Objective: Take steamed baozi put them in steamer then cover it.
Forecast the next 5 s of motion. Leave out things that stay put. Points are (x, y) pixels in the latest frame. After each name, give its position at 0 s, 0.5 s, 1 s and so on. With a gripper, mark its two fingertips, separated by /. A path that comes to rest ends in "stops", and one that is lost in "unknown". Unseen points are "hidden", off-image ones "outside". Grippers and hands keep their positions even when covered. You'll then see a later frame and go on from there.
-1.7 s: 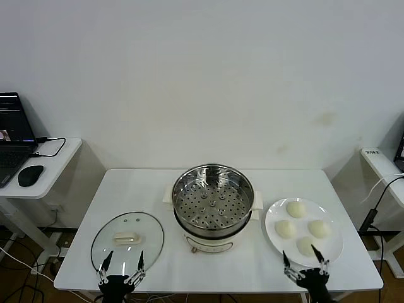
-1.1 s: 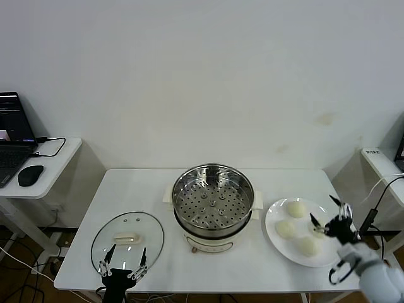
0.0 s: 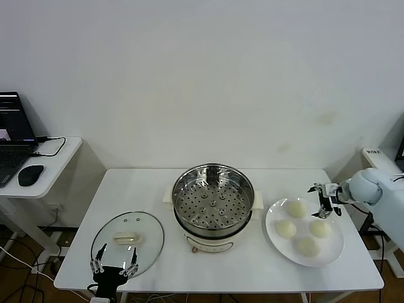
white baozi: (296, 209) (296, 208) (296, 208) (297, 205) (293, 186) (258, 159) (222, 169) (209, 178) (208, 181) stops
robot's left gripper: (106, 244)/(135, 248) (104, 244)/(133, 248) (105, 242)/(133, 247) (103, 240)/(133, 245) (104, 238)/(133, 242) (102, 235)/(131, 239) (94, 232)/(124, 236) (91, 232)/(121, 235) (91, 231)/(122, 235) (91, 226)/(122, 230) (91, 224)/(122, 229)
robot's right gripper: (310, 193)/(313, 215) (301, 198)/(305, 219) (297, 201)/(300, 217) (298, 200)/(301, 215) (296, 179)/(299, 194) (257, 149)/(263, 165) (215, 164)/(226, 177) (203, 174)/(218, 181) (198, 177)/(219, 184) (216, 161)/(234, 177) (269, 173)/(281, 196)

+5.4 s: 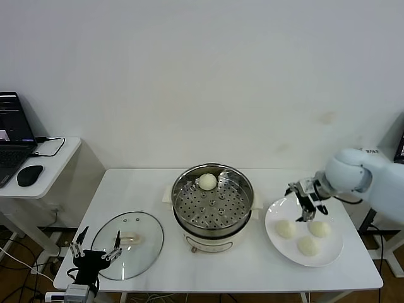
white baozi: (286, 229) (286, 229) (286, 229) (287, 224) (286, 212) (264, 179) (214, 177) (189, 196) stops
robot's left gripper: (87, 227)/(119, 231) (85, 228)/(116, 232) (82, 228)/(114, 232) (82, 228)/(114, 232) (84, 224)/(115, 228) (85, 221)/(117, 225) (80, 220)/(112, 223) (77, 220)/(110, 223) (77, 220)/(110, 223) (81, 221)/(113, 224) (82, 222)/(114, 226)
robot's right gripper: (288, 196)/(297, 220) (294, 211)/(302, 234) (290, 218)/(296, 238) (287, 221)/(291, 236) (291, 209)/(294, 224) (269, 167)/(271, 184) (215, 170)/(217, 186) (194, 187)/(195, 203) (194, 181)/(194, 204) (236, 172)/(242, 196) (294, 199)/(303, 224)

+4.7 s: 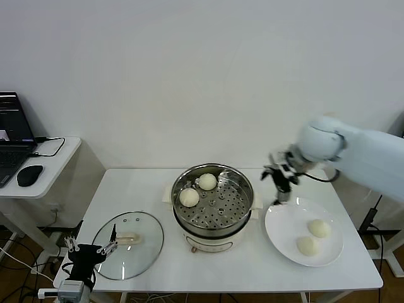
white baozi: (308, 246) (308, 246) (308, 246) (308, 246) (307, 236) (306, 218) (265, 202) (225, 185) (210, 205) (210, 216) (211, 217)
robot's left gripper: (82, 220)/(114, 224) (81, 223)/(113, 227) (77, 226)/(110, 229) (75, 226)/(108, 230) (75, 226)/(108, 229) (76, 224)/(109, 227) (76, 221)/(109, 225) (70, 222)/(104, 224) (64, 222)/(98, 224) stops
robot's right gripper: (262, 180)/(270, 205) (308, 212)/(317, 237) (315, 231)/(323, 257) (309, 234)/(316, 257) (308, 238)/(313, 254) (307, 218)/(310, 234) (284, 169)/(287, 185) (227, 170)/(234, 186) (203, 198)/(217, 210) (204, 214)/(222, 221) (204, 191)/(227, 203)

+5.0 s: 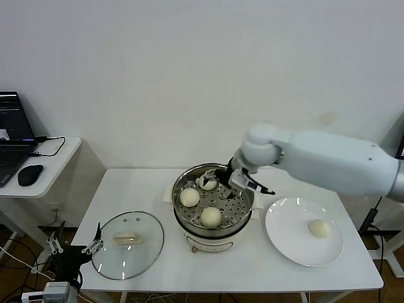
white baozi: (319, 229) (319, 229) (319, 229) (319, 229) (317, 225) (306, 208) (295, 190) (280, 178) (249, 185) (225, 192) (226, 195)
robot's left gripper: (64, 221)/(98, 223) (70, 219)/(103, 221) (74, 219)/(107, 222) (72, 222)/(105, 225) (71, 222)/(105, 225) (72, 221)/(105, 224) (74, 219)/(107, 222) (78, 215)/(111, 219) (75, 216)/(109, 219) stops
robot's right gripper: (204, 191)/(227, 203) (250, 171)/(262, 194) (302, 191)/(309, 214) (323, 211)/(329, 234) (324, 219)/(328, 239) (324, 222)/(327, 237) (322, 203)/(325, 218) (288, 167)/(290, 184) (242, 171)/(243, 188) (231, 184)/(230, 200) (233, 186)/(232, 205)

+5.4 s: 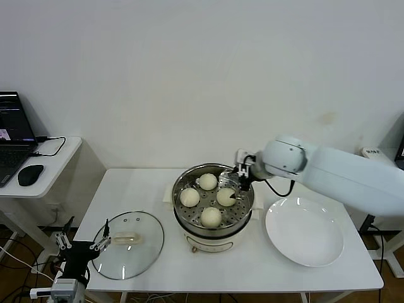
glass lid with cream handle: (128, 246) (128, 246) (128, 246) (128, 246) (128, 246) (128, 246) (128, 245) (128, 245) (128, 245) (124, 244) (112, 227)
robot's left gripper: (73, 216)/(107, 219) (73, 217)/(106, 219) (79, 219)/(111, 222) (79, 223)/(105, 235) (109, 234)/(118, 249) (121, 230)/(126, 246) (123, 224)/(126, 240) (122, 215)/(126, 230) (121, 216)/(125, 228) (123, 223)/(124, 226) (109, 214)/(110, 215)
robot's right gripper: (234, 175)/(231, 199) (249, 161)/(237, 183) (276, 152)/(254, 168) (334, 195)/(306, 198) (365, 226)/(334, 223) (367, 238)/(336, 233) (368, 243)/(337, 238) (367, 246)/(336, 241) (364, 248)/(333, 243) (361, 247)/(330, 243) (356, 244)/(324, 241)

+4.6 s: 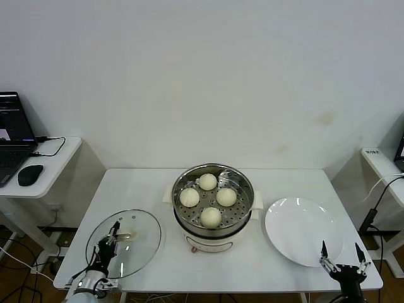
glass lid with cream handle: (123, 244) (109, 222) (115, 205) (151, 194) (182, 190) (201, 194) (213, 196) stops
robot's left gripper: (121, 223)/(122, 224) (104, 208)/(105, 209) (98, 180)/(100, 182) (140, 168)/(141, 170) (181, 163)/(182, 165) (208, 166)/(209, 167) (212, 170)/(213, 172) (213, 171)/(213, 175) (208, 172)/(212, 188) (170, 195)/(195, 212) (114, 236)/(145, 239)
robot's right gripper: (360, 246)/(329, 242) (354, 244)/(323, 241) (347, 242)/(316, 241) (342, 243)/(311, 242) (338, 246)/(307, 246) (335, 248)/(305, 248) (332, 248)/(303, 249) (331, 248)/(301, 249) (329, 249)/(300, 250) (329, 249)/(300, 250) (319, 252)/(291, 256)

